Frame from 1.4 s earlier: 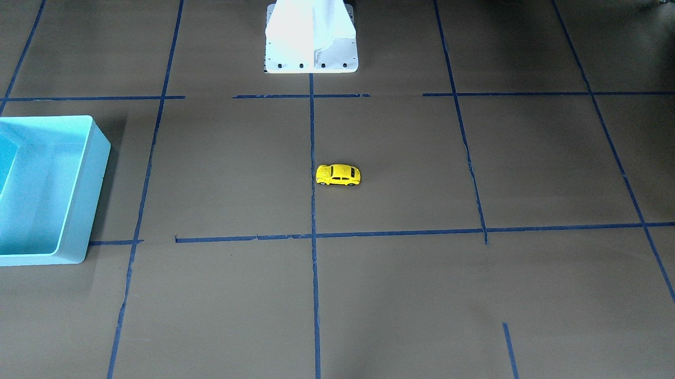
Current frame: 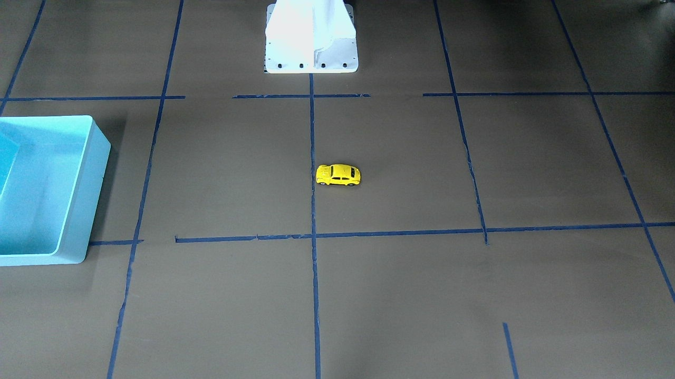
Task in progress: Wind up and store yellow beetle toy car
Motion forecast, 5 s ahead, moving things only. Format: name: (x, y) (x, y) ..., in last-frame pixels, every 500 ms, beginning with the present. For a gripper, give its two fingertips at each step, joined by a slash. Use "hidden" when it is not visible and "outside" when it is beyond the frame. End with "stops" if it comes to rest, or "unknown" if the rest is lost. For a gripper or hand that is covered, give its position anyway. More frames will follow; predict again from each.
robot's left gripper: outside outside (654, 163)/(611, 146) (548, 186)/(511, 158) (432, 173)/(406, 140) (352, 154)/(336, 121) (340, 166)/(333, 134) (334, 174)/(330, 144) (331, 186)/(327, 156) (327, 190)/(324, 160) (323, 188)/(321, 167)

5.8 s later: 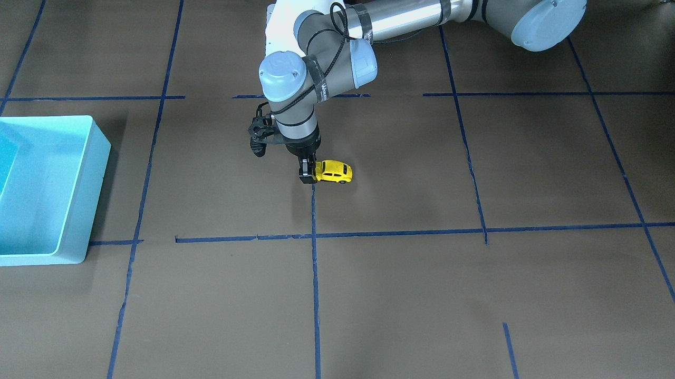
yellow beetle toy car: (330, 172) (323, 170) (315, 168) (314, 167) (328, 168) (342, 168) (357, 164) (356, 163) (311, 160) (231, 153) (180, 150)
robot's left gripper: (312, 181)/(313, 164) (295, 175)/(296, 158) (290, 172)/(292, 155) (294, 175)/(296, 158) (308, 176)/(309, 159) (324, 177)/(325, 160) (338, 174)/(338, 157) (363, 175)/(362, 155) (415, 176)/(410, 146) (453, 184)/(447, 153) (525, 180)/(509, 149)

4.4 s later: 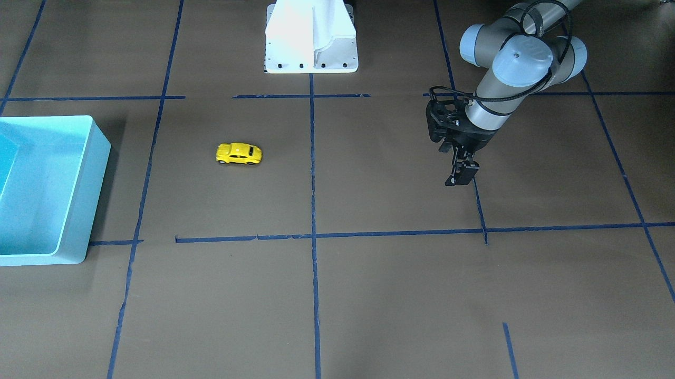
yellow beetle toy car: (239, 154) (188, 151) (137, 148) stops
robot's left gripper: (449, 183)/(443, 153) (509, 181)/(495, 150) (625, 167)/(593, 139) outside/(674, 110) outside outside outside outside outside stops
robot's right gripper: outside outside outside outside (56, 140)/(1, 152) (104, 114)/(61, 142) (135, 106)/(109, 140) (135, 102)/(120, 135) (136, 106)/(123, 138) (140, 118)/(129, 148) (142, 125)/(131, 155)

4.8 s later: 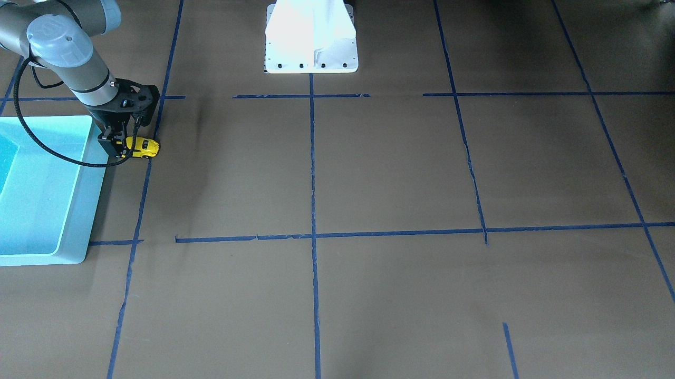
yellow beetle toy car: (135, 147) (136, 145) (137, 144) (129, 141) (95, 137) (61, 133) (36, 135) (39, 155) (43, 176) (43, 182) (44, 185)
robot's right gripper: (142, 122)/(131, 153) (142, 127)/(132, 157) (143, 127)/(134, 156) (143, 133)/(139, 148) (151, 116)/(146, 131) (115, 114)/(109, 132) (16, 125)/(8, 145) (2, 162)/outside (43, 171)/(37, 188) (50, 173)/(46, 190) (48, 176)/(43, 193)

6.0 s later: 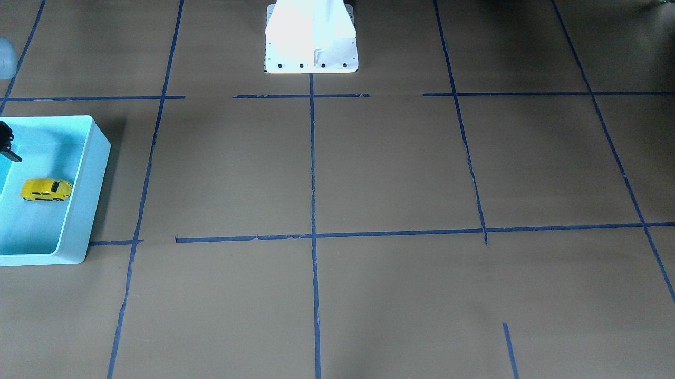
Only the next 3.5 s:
robot's right gripper: (19, 161)/outside outside outside outside outside outside stops

